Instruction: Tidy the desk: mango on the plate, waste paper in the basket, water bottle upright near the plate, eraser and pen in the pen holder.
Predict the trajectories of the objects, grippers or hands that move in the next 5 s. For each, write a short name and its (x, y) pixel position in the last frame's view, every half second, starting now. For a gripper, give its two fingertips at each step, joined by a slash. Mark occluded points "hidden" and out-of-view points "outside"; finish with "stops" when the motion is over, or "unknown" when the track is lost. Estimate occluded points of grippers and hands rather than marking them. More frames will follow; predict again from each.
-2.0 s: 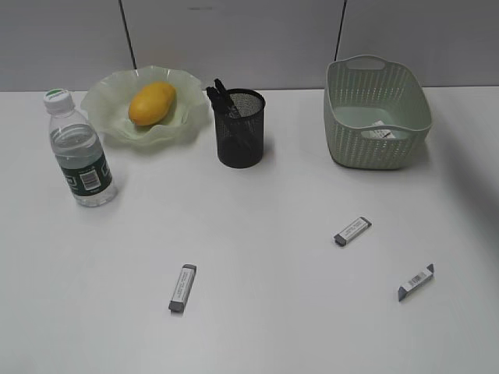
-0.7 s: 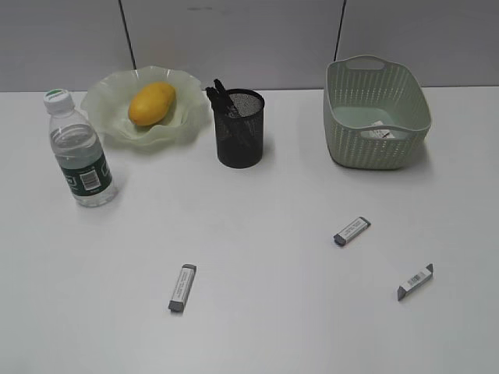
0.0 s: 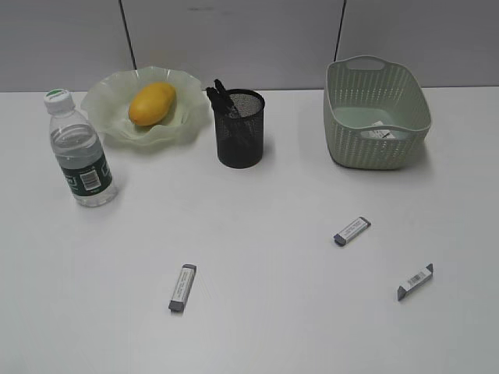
robot's left gripper: outside outside outside outside outside outside outside outside (17, 246)/(59, 255) (131, 248)/(172, 257) (151, 269)/(187, 275)

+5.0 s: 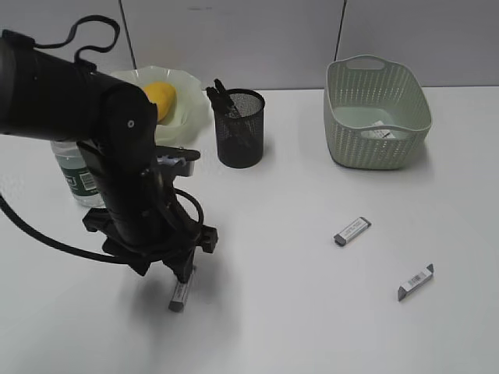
robot's left gripper: (148, 269)/(184, 276) (163, 281)/(197, 287) (169, 277)/(202, 282) (170, 276)/(198, 281) (172, 284)/(196, 288) (171, 291)/(182, 293) (179, 186)/(191, 186) (225, 76)/(236, 75) (256, 11)/(266, 11) (260, 69)/(269, 69) (250, 68)/(259, 70)

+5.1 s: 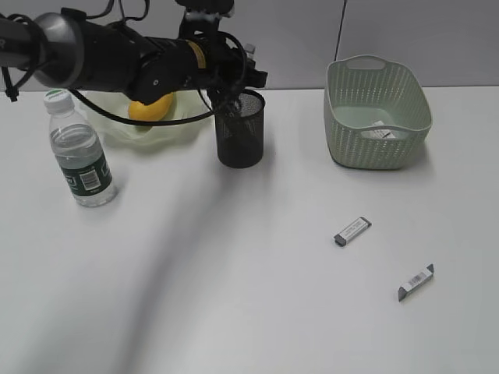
robot's left gripper: (243, 67)/(251, 69) (237, 79)/(245, 81) (230, 79)/(252, 84) (210, 32)/(239, 38) (93, 3)/(130, 16) outside outside outside stops
robot's right gripper: outside outside outside outside outside outside (497, 83)/outside (415, 181)/(428, 154) (455, 286)/(440, 245) (436, 288)/(412, 252) (426, 290)/(406, 261)

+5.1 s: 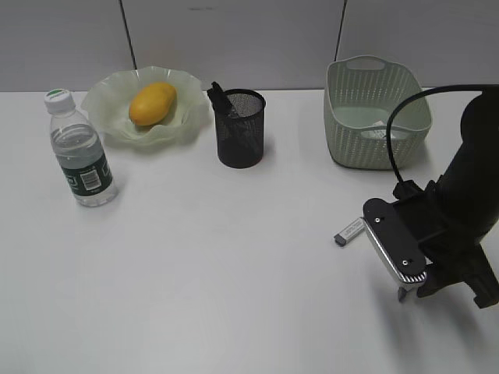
grey eraser with barcode sleeve: (416, 282) (416, 282) hidden hidden (322, 142) (293, 120) (264, 98) (243, 81) (246, 88) hidden hidden
robot's right gripper: (426, 291)/(406, 263) (420, 298)/(401, 271) (418, 300)/(404, 280) (403, 267)/(399, 259) (317, 138)/(322, 133) (252, 20)/(257, 16) (229, 49)/(234, 45) (238, 82)/(242, 79) (242, 89)/(246, 86) (232, 87)/(253, 74) (248, 6)/outside

